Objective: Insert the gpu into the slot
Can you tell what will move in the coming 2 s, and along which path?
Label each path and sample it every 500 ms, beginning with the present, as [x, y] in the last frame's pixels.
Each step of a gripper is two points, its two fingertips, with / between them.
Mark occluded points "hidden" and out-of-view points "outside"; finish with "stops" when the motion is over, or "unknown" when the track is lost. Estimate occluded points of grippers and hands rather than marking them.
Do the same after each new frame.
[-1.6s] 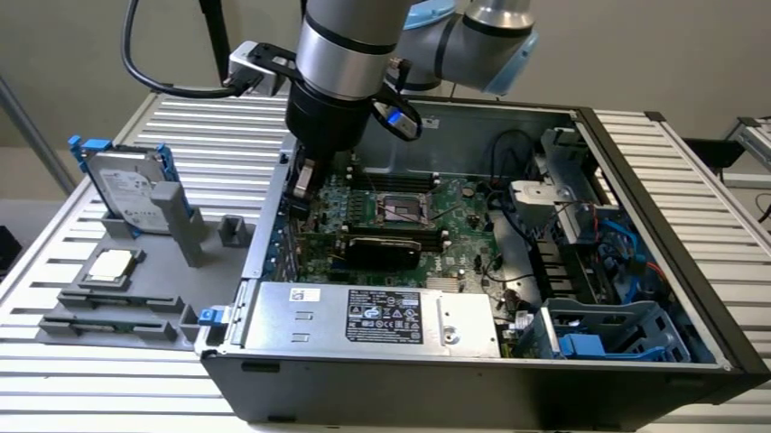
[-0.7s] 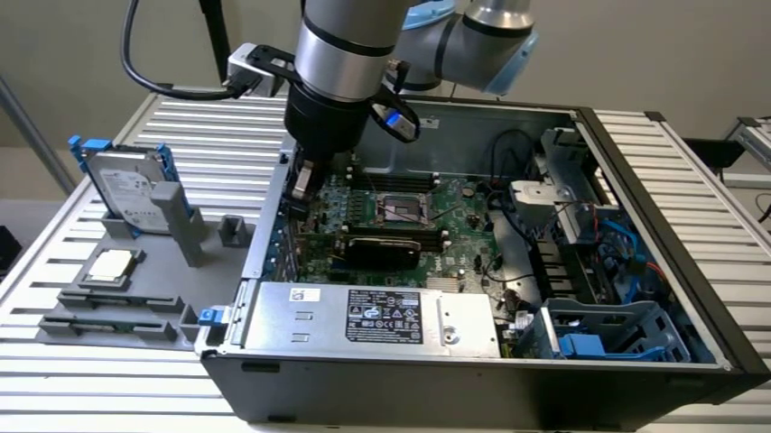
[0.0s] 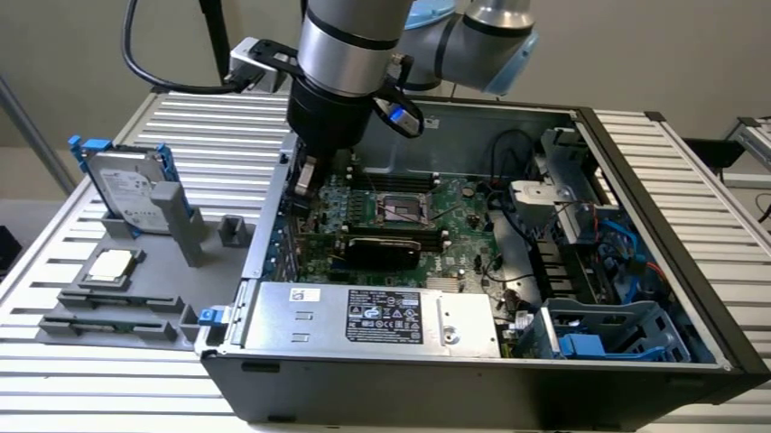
gripper: [302, 211]/[302, 211] [311, 211]/[311, 212] [326, 213]/[326, 213] [338, 211]/[337, 212] [350, 209]/[350, 209]

